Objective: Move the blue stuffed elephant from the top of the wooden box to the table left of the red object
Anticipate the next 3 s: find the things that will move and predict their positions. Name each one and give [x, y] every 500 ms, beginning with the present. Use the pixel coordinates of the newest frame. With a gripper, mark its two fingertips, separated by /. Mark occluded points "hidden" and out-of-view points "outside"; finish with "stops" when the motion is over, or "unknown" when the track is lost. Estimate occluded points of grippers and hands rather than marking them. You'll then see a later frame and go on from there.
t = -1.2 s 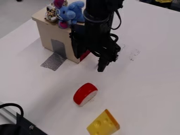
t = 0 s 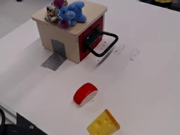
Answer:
blue stuffed elephant: [70, 14] [71, 13] [76, 13] [78, 21] [74, 34] [64, 61] [54, 88]
leopard-print stuffed toy: [55, 11] [55, 12] [39, 20] hidden hidden hidden hidden
black robot gripper: outside outside [60, 20]/[76, 24] [63, 33]/[73, 36] [58, 50]/[64, 54] [44, 72]/[56, 77] [30, 93]/[48, 101]

